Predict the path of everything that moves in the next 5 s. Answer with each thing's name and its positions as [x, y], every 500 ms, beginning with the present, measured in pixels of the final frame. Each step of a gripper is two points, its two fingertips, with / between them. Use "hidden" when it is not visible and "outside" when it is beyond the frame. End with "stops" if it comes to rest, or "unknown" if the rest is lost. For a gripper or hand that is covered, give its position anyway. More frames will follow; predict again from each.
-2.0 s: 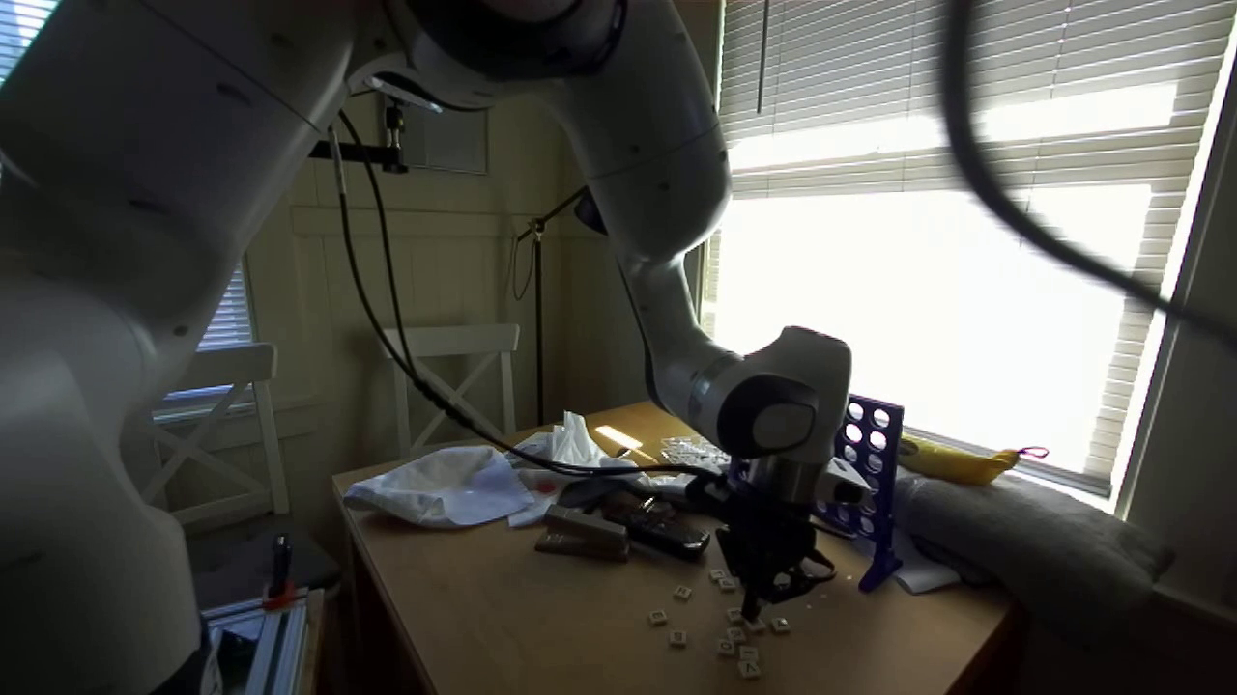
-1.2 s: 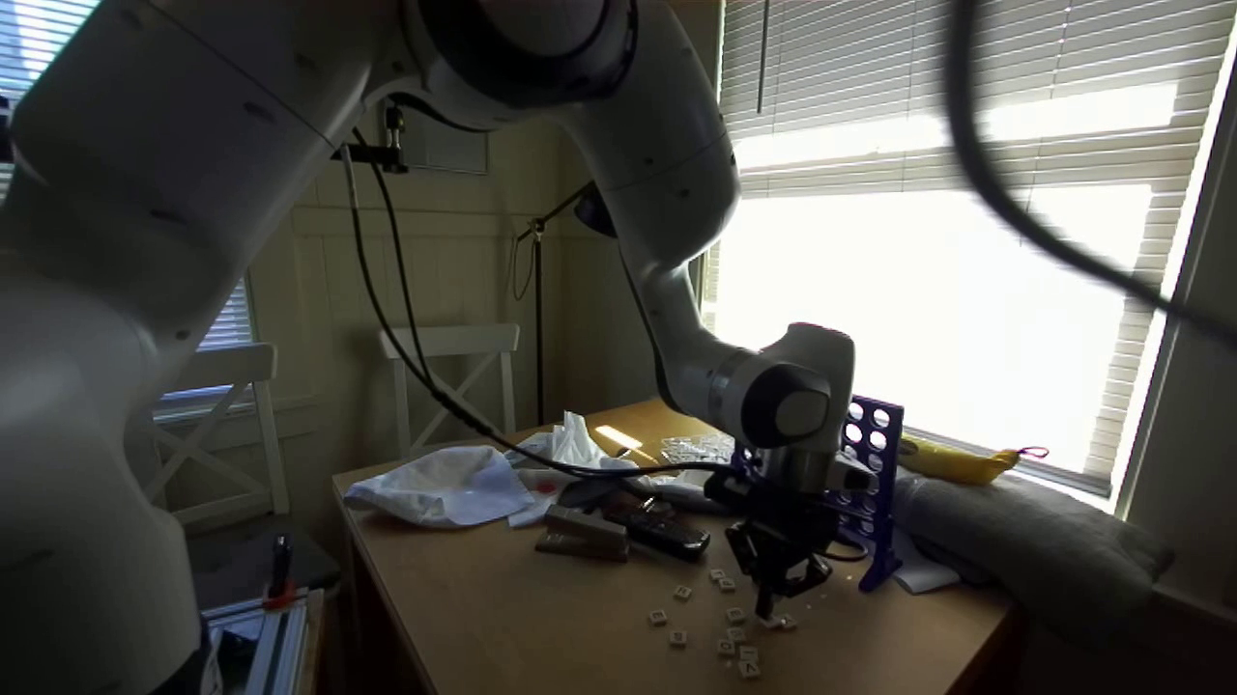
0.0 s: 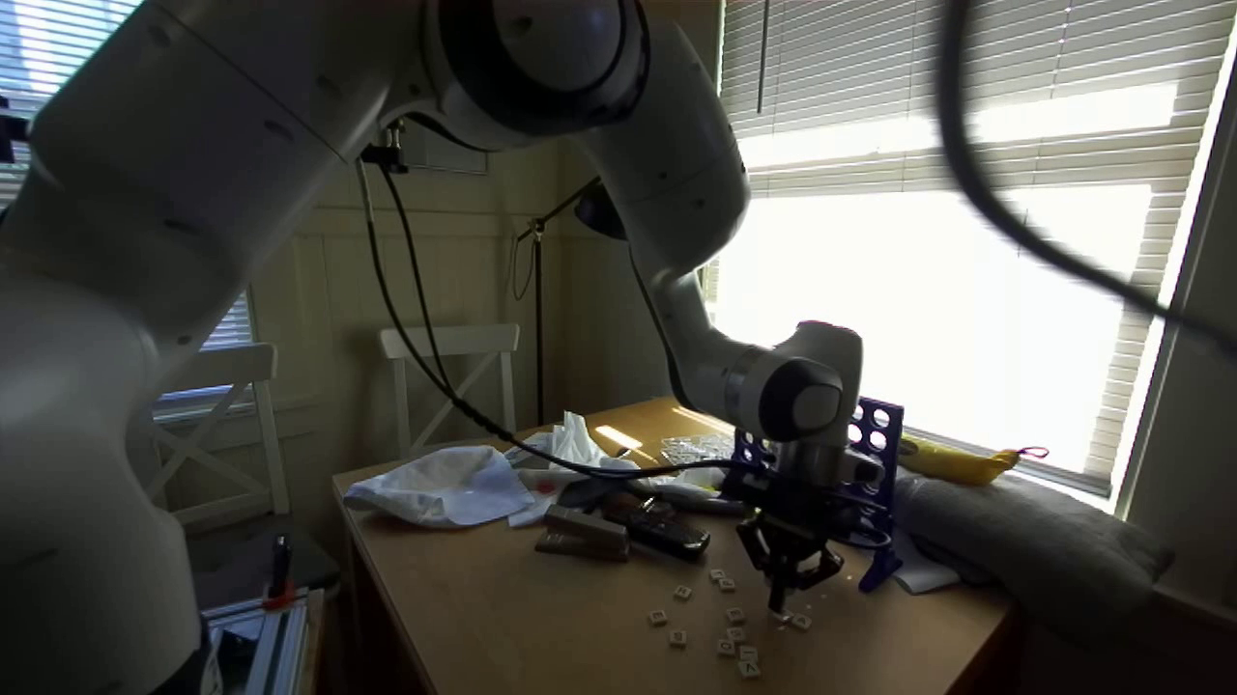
gripper: [779, 608]/[778, 608] [783, 607]/[782, 607] [785, 607]/[784, 606] [785, 603]/[785, 603] [787, 587]/[786, 587] [766, 581]/[765, 580] [750, 596]/[749, 596] [748, 613]/[748, 612] [743, 624]/[743, 623] stops

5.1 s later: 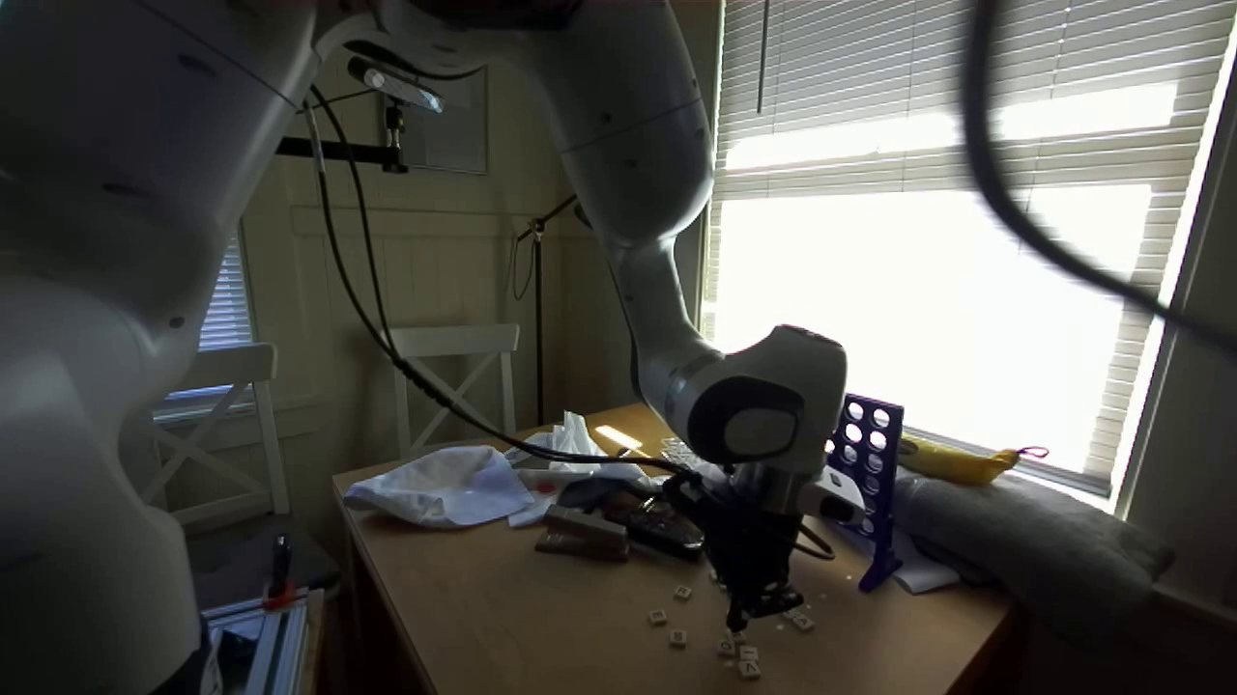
small white letter tile: [736, 633] [736, 635] [745, 638] [759, 642] [772, 647] [775, 649] [775, 649] [775, 649] [781, 649] [795, 649] [806, 650]
gripper: [737, 628]/[737, 628] [733, 631]/[733, 631] [743, 632]/[743, 632] [757, 637]/[757, 637] [771, 644]/[771, 644] [790, 647]/[789, 646] [795, 644]/[795, 644] [779, 642]/[779, 642] [778, 643]/[777, 642] [798, 641]/[798, 640] [809, 641]/[808, 641]

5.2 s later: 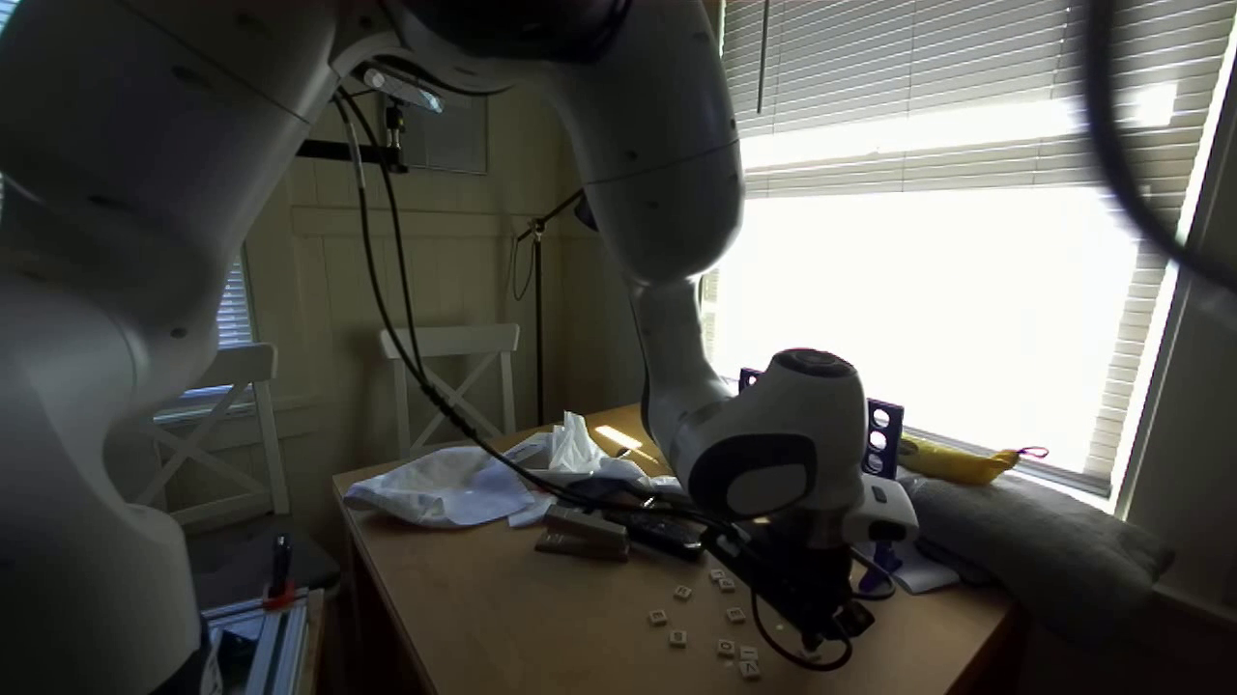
gripper: [813, 643]/[813, 643] [816, 644]/[815, 644] [818, 638]/[817, 637] [819, 633]/[818, 633] [820, 629]/[820, 629] [820, 628]/[820, 628] [820, 627]/[819, 627] [818, 626]/[818, 626] [818, 624]/[817, 624] [818, 614]/[817, 614] [805, 600]/[805, 600]

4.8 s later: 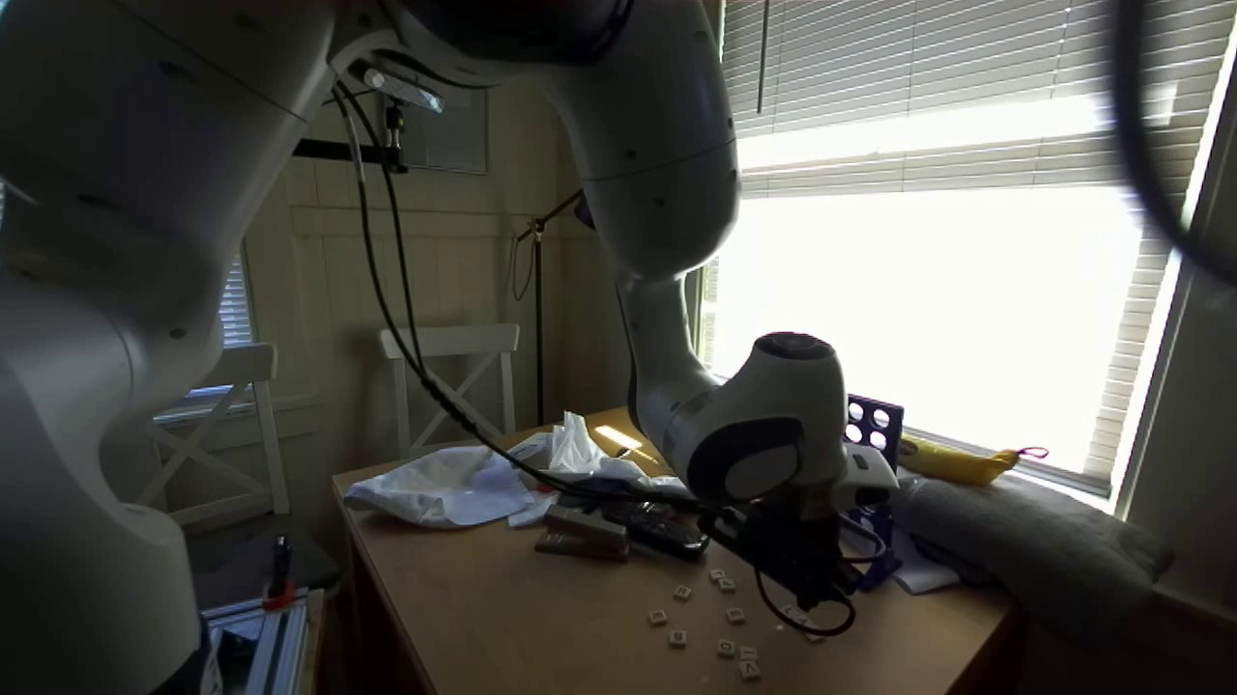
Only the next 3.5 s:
gripper: [808, 605]/[808, 604] [796, 591]/[795, 590] [793, 576]/[789, 573] [817, 575]/[782, 549] [813, 573]/[761, 531] [803, 572]/[756, 528] [795, 568]/[749, 524] [791, 547]/[745, 505]

